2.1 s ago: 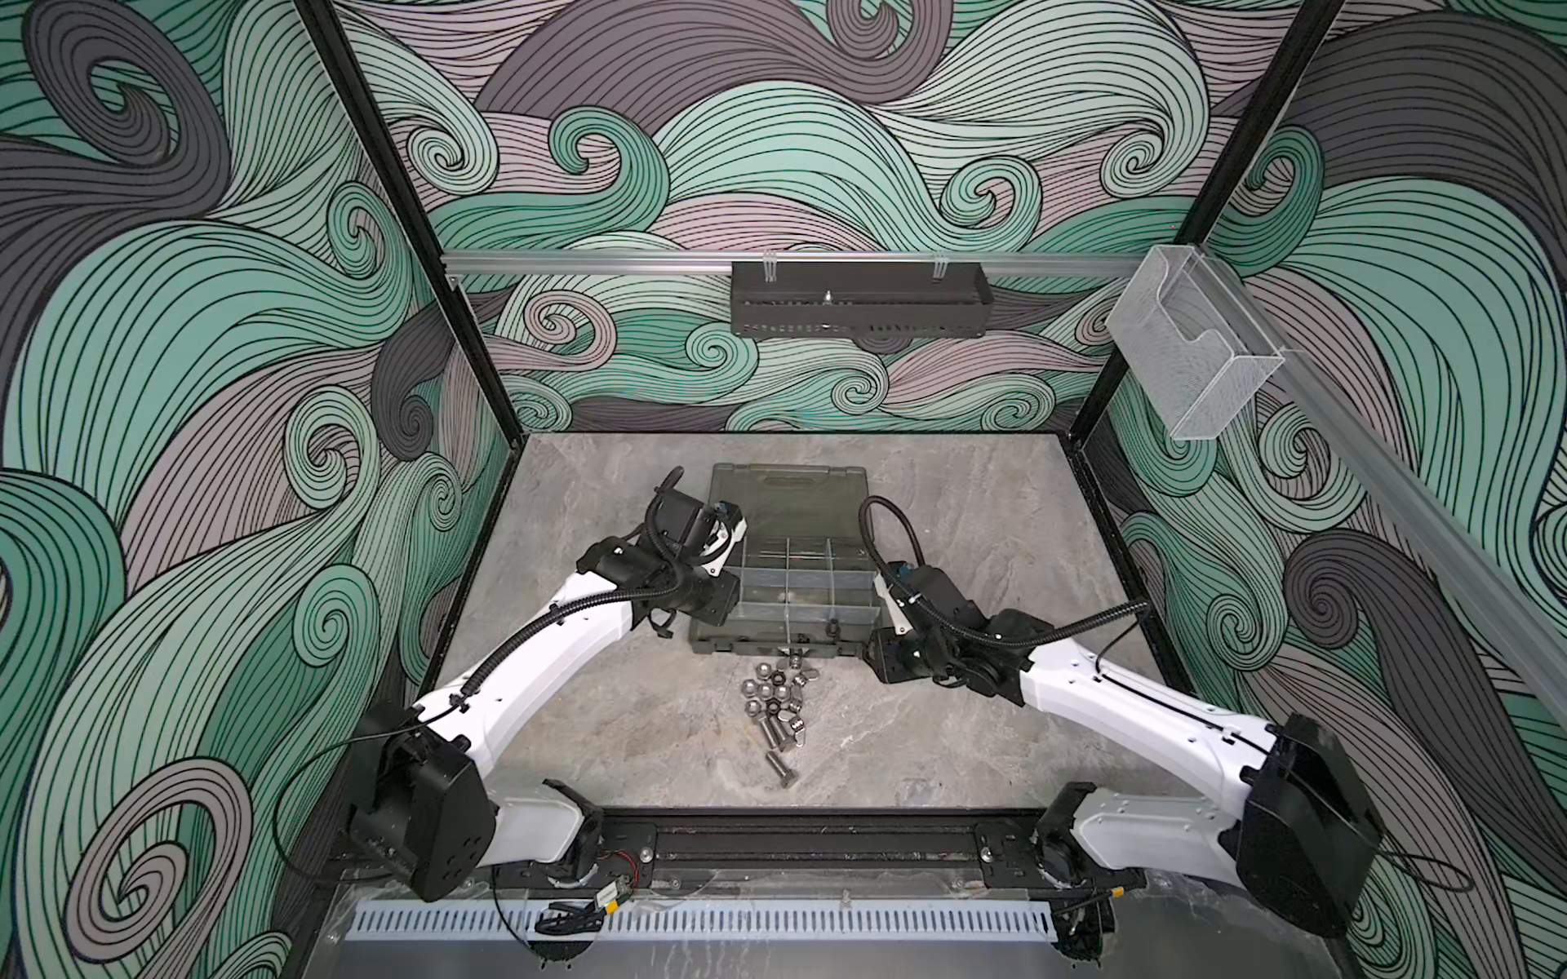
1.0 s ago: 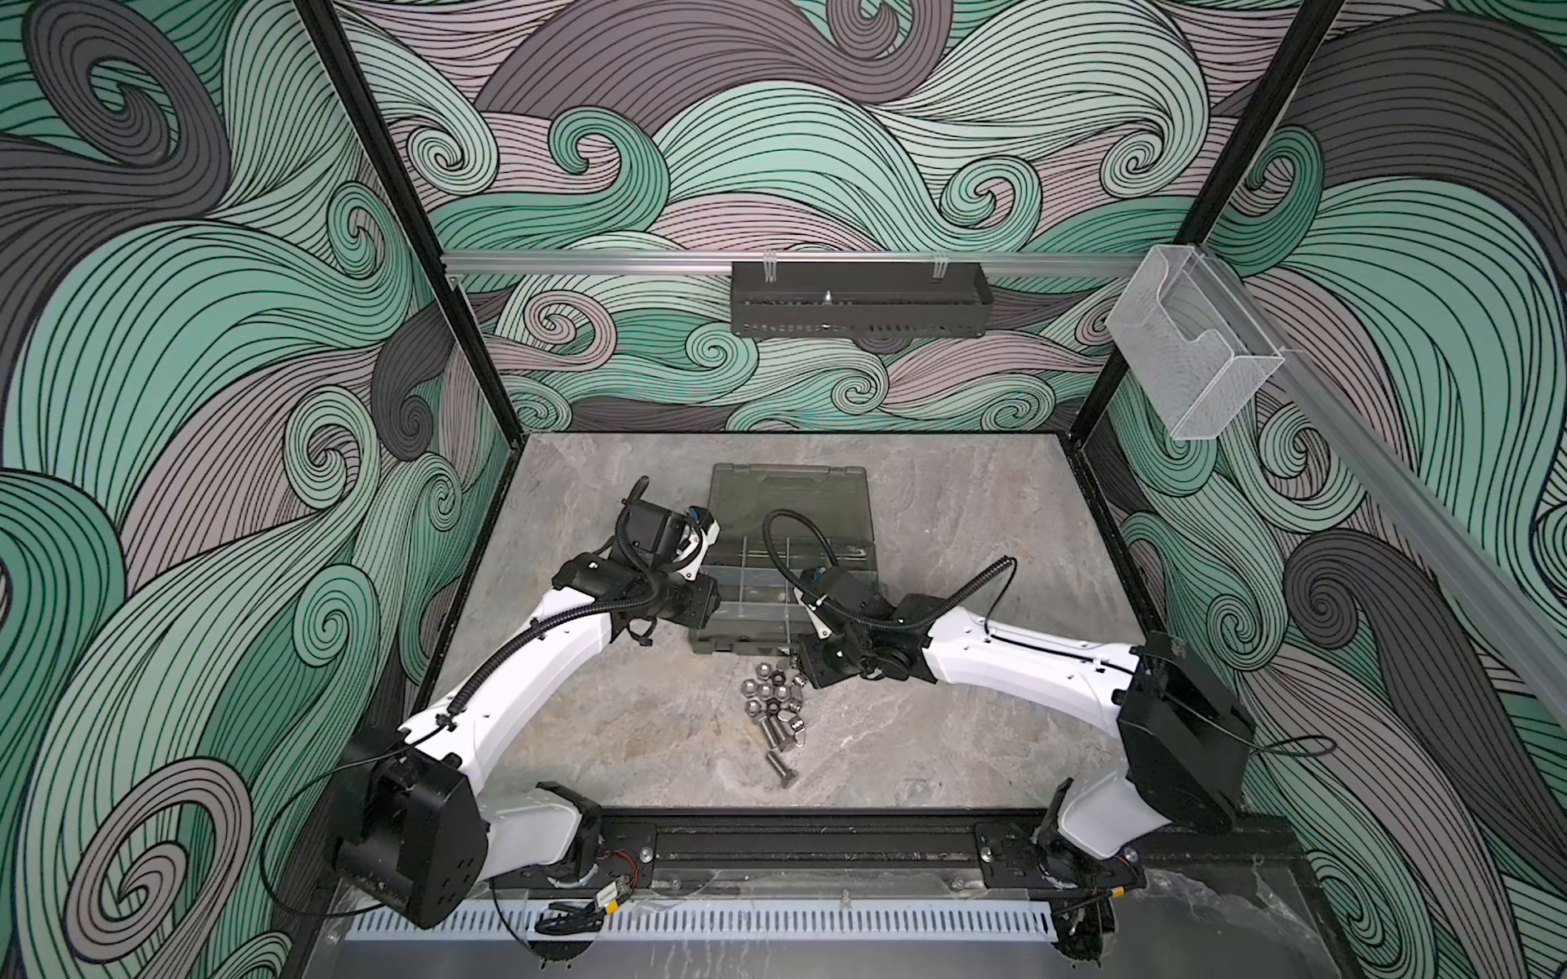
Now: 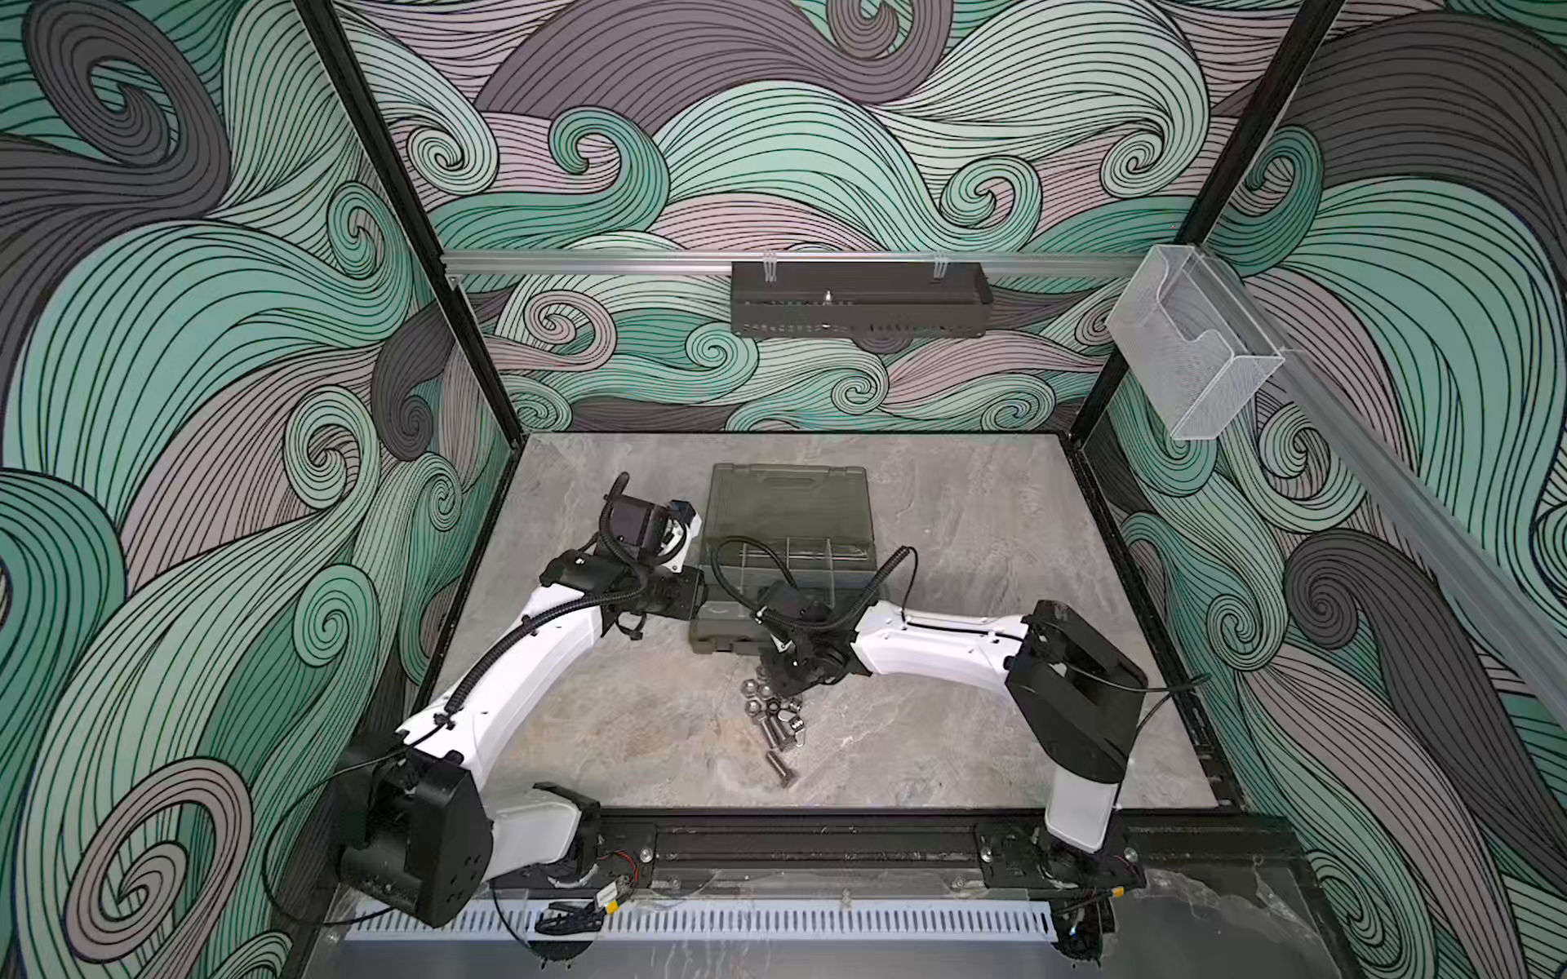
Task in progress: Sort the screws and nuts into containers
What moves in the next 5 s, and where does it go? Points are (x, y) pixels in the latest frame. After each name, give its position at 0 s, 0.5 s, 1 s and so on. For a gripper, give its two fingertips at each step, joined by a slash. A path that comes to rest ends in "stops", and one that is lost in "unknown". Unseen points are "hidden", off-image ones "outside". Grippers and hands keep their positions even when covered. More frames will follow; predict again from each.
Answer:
robot's right gripper: (773, 681)/(789, 674) (769, 679)/(784, 672) (771, 677)/(785, 671) (770, 679)/(784, 673) (767, 681)/(780, 675) (769, 683)/(780, 677) (771, 649)/(783, 644) (770, 621)/(782, 616) (759, 627)/(775, 620) (758, 624)/(776, 618) (782, 629)/(799, 623)

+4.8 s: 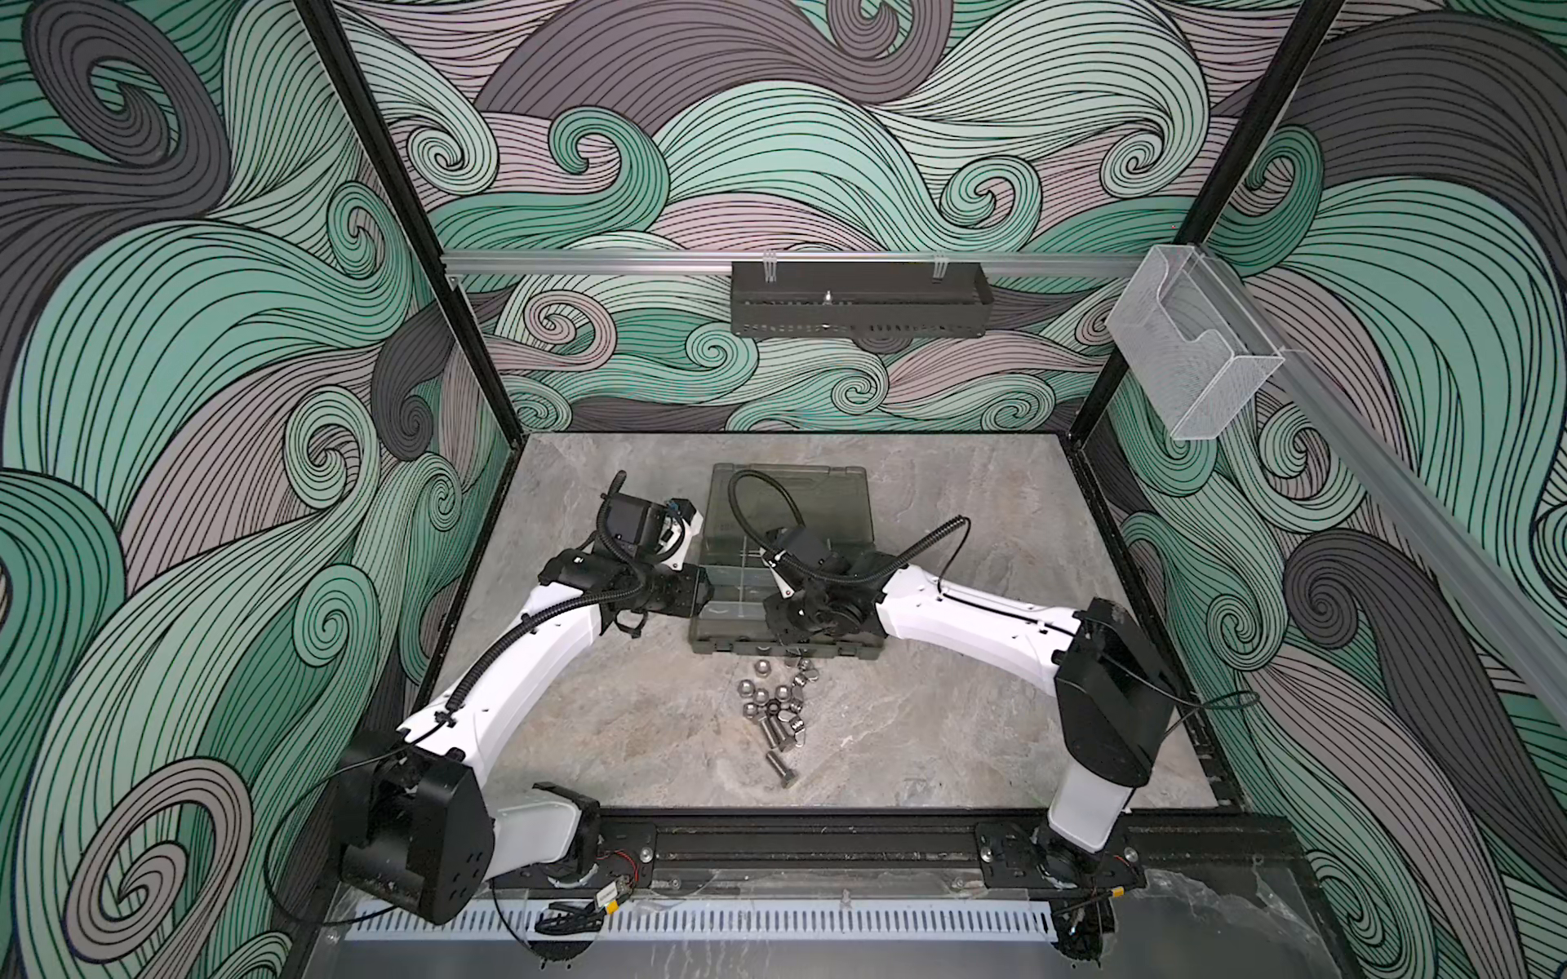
robot's left gripper: (693, 590)/(712, 592) (711, 606)/(730, 609) (756, 672)/(774, 681) (765, 697)/(783, 708) (776, 686)/(792, 696) (776, 690)/(790, 699) (768, 701)/(782, 710) (765, 705)/(780, 714) (766, 706)/(778, 714) (768, 705)/(777, 711) (774, 658)/(783, 664)
robot's right gripper: (769, 623)/(787, 616) (815, 640)/(835, 634) (881, 670)/(902, 667) (911, 686)/(933, 685) (923, 694)/(945, 695) stops

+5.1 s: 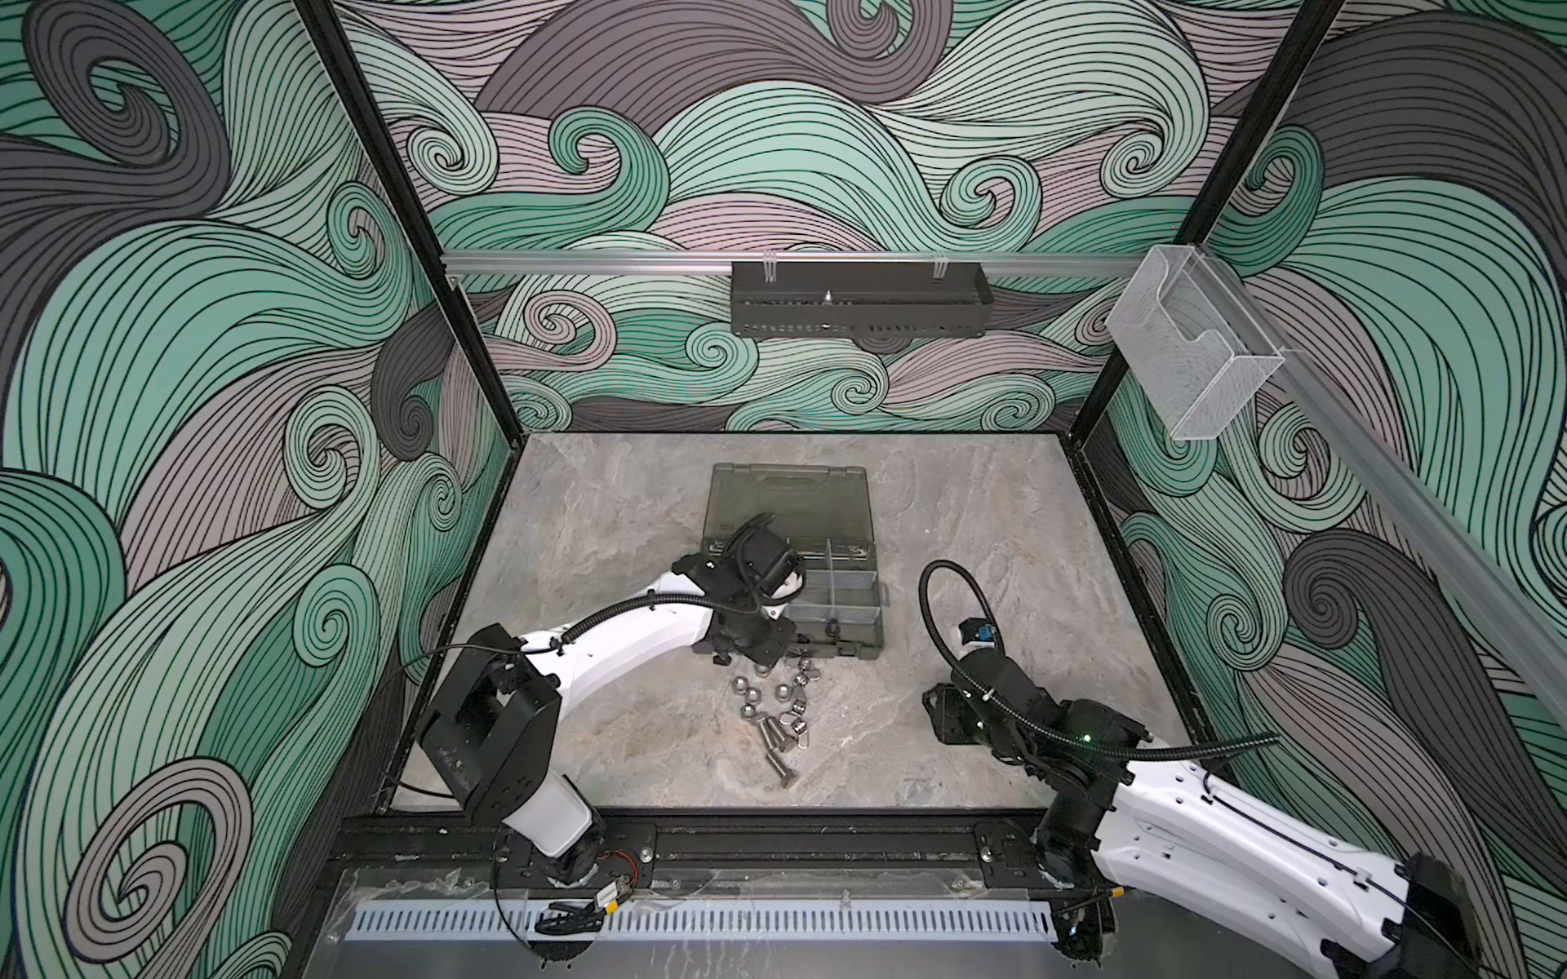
robot's left gripper: (766, 643)/(775, 648) (741, 619)/(752, 624) (740, 618)/(756, 625) (744, 618)/(760, 625) (745, 618)/(761, 625) (747, 615)/(763, 622) (744, 610)/(761, 616) (731, 600)/(748, 606) stops
robot's right gripper: (925, 699)/(946, 699) (925, 698)/(946, 699) (925, 700)/(947, 701) (924, 704)/(946, 705) (910, 703)/(931, 704) (869, 695)/(889, 693) (821, 700)/(840, 695) (794, 702)/(812, 696) (786, 696)/(803, 690) (791, 701)/(809, 695) (796, 705)/(813, 699)

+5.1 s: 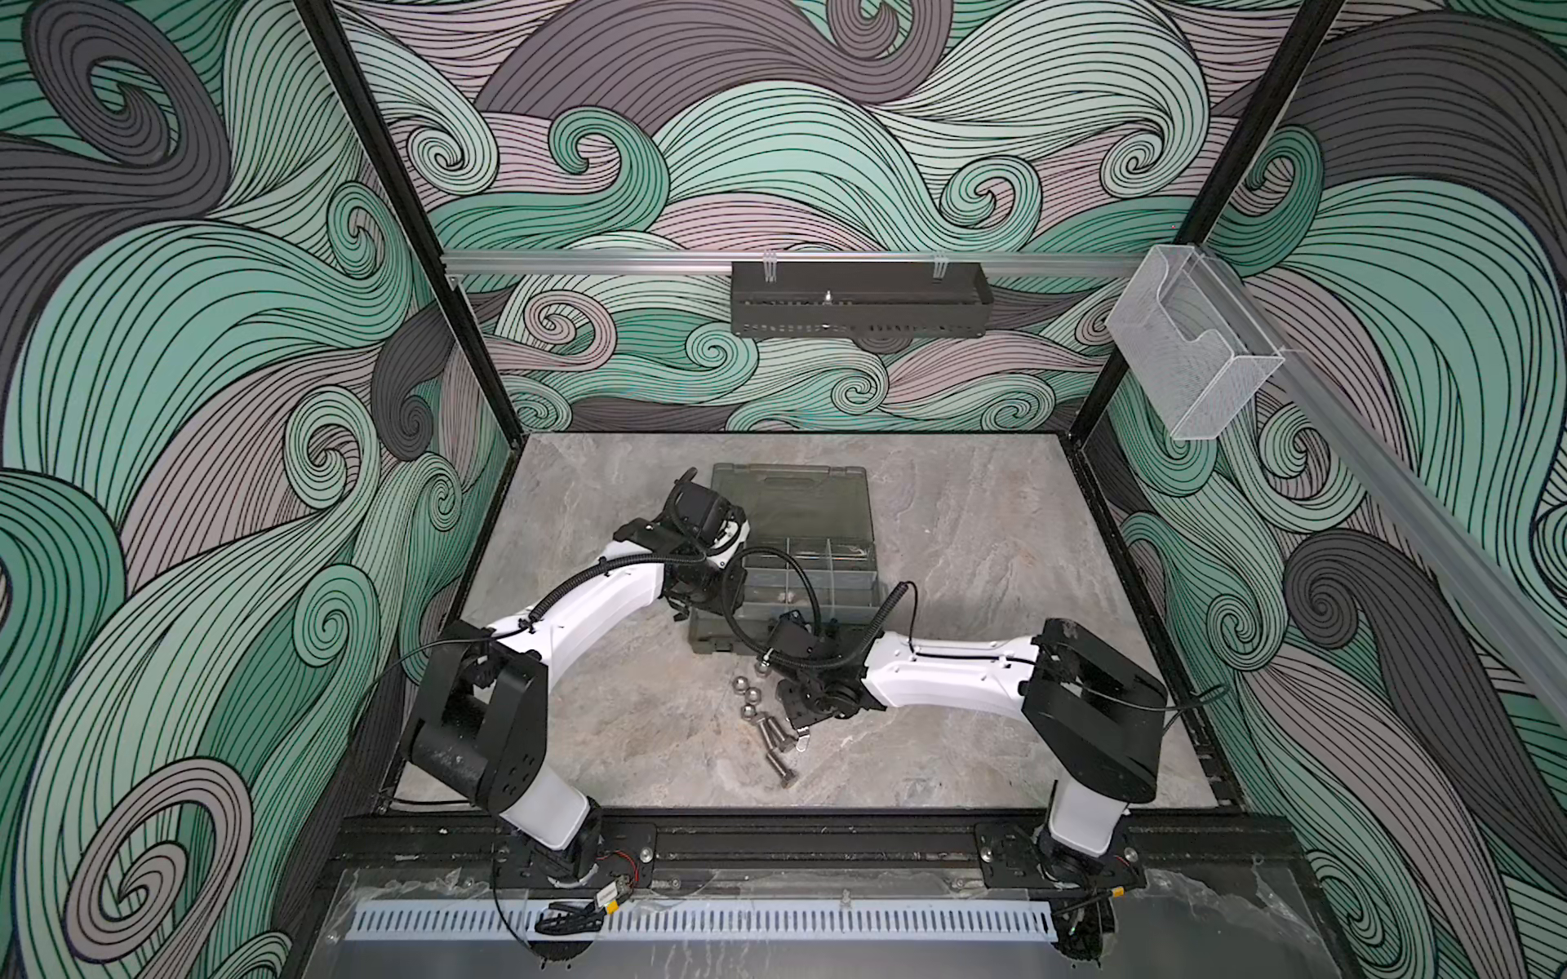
robot's left gripper: (724, 597)/(742, 601) (724, 597)/(742, 601) (724, 597)/(742, 601) (724, 596)/(742, 600) (725, 596)/(743, 600) (727, 596)/(744, 601) (727, 597)/(744, 601) (741, 620)/(758, 624) (786, 684)/(804, 692) (804, 738)/(823, 748) (807, 735)/(828, 745)
robot's right gripper: (797, 705)/(813, 699) (801, 704)/(813, 699) (811, 702)/(821, 698) (837, 623)/(848, 620) (856, 578)/(866, 575) (851, 584)/(867, 580) (851, 580)/(869, 577) (888, 615)/(907, 611) (914, 650)/(935, 647) (924, 672)/(945, 670) (925, 678)/(947, 676)

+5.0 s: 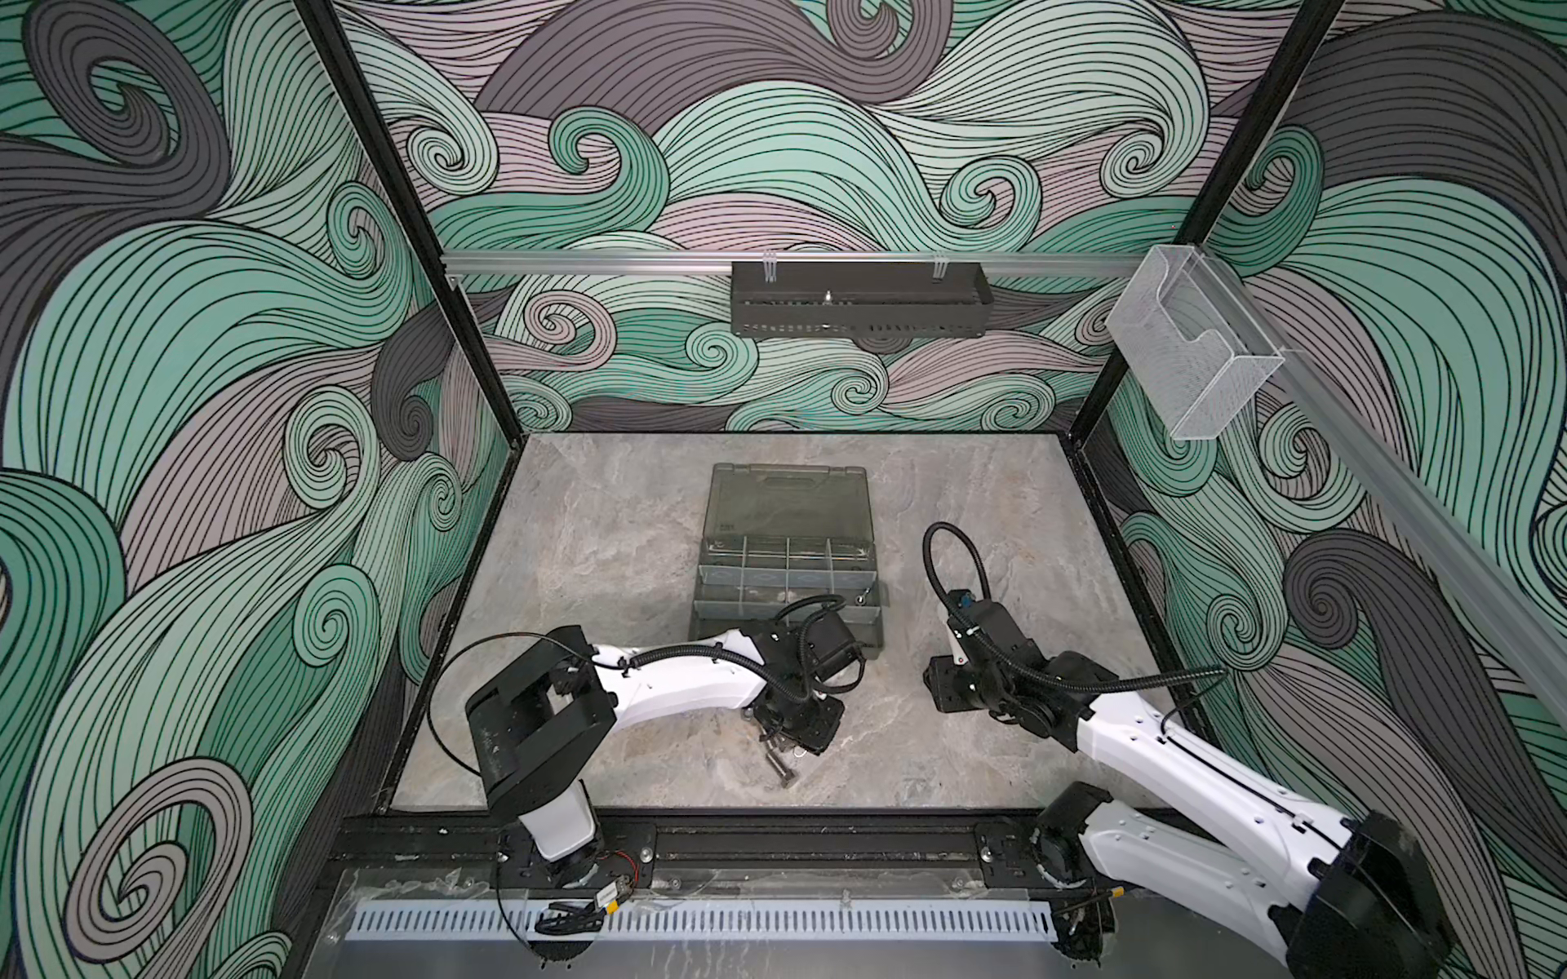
robot's left gripper: (807, 735)/(828, 745) (801, 727)/(822, 737) (801, 727)/(821, 737) (801, 730)/(820, 739) (798, 735)/(816, 744) (811, 735)/(824, 742) (819, 730)/(828, 735) (854, 608)/(862, 613) (848, 581)/(857, 586) stops

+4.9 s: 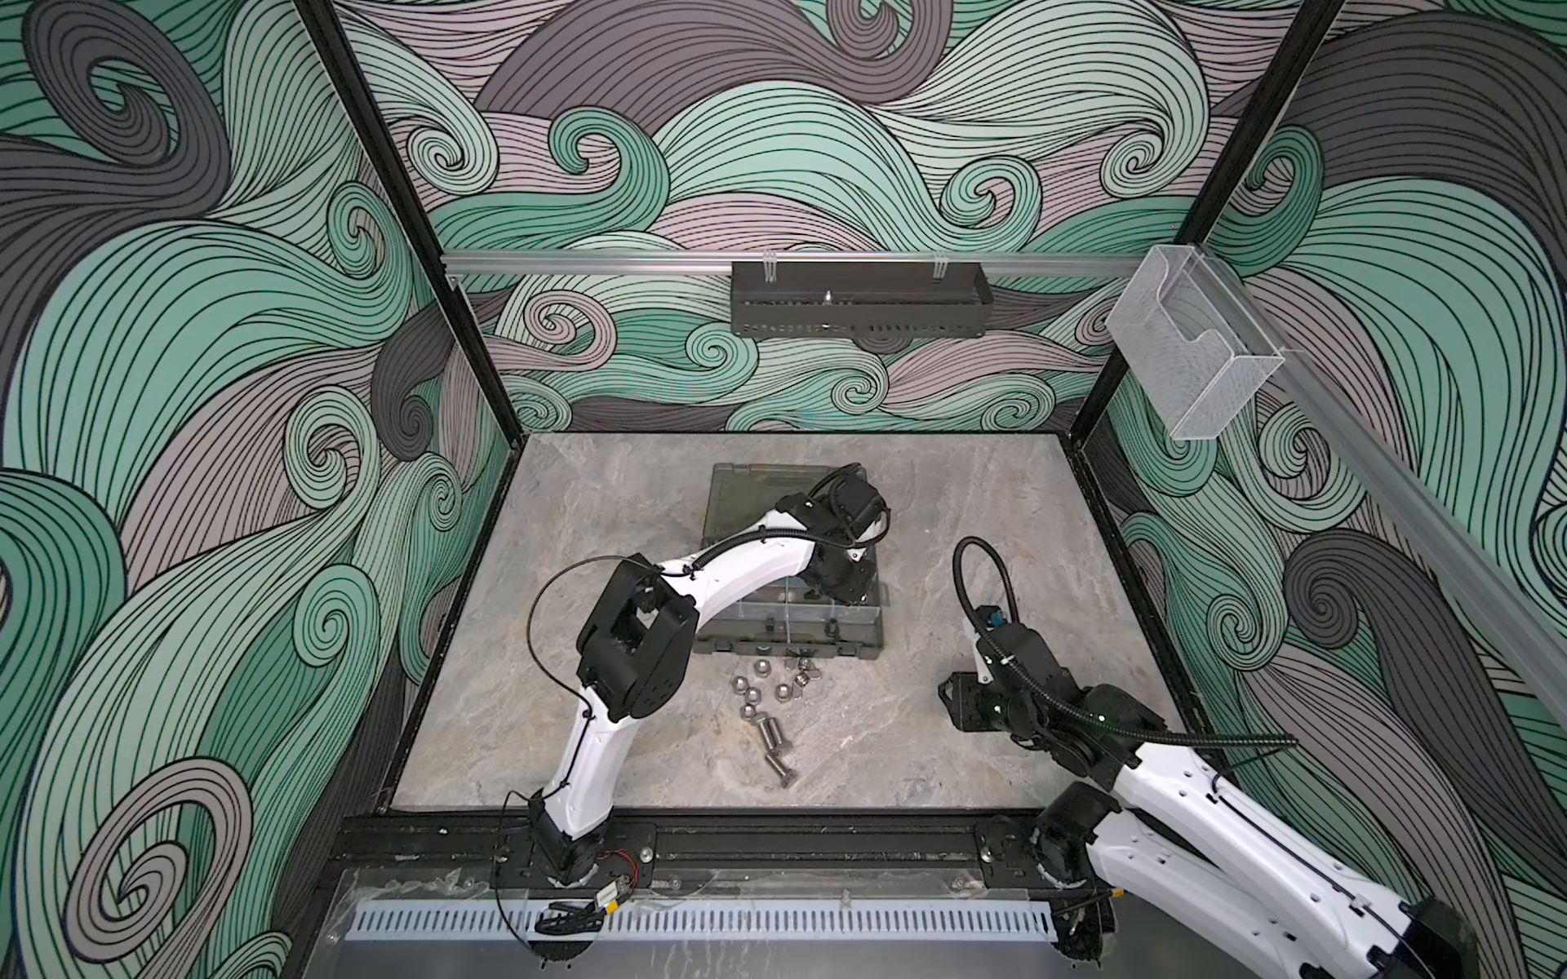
robot's left gripper: (840, 586)/(855, 593) (798, 586)/(814, 592) (725, 602)/(742, 607) stops
robot's right gripper: (940, 691)/(962, 691) (937, 696)/(958, 696) (902, 686)/(922, 684) (839, 672)/(862, 666) (800, 665)/(825, 658) (796, 671)/(821, 664) (815, 683)/(841, 676) (840, 689)/(869, 682) (832, 693)/(859, 687) stops

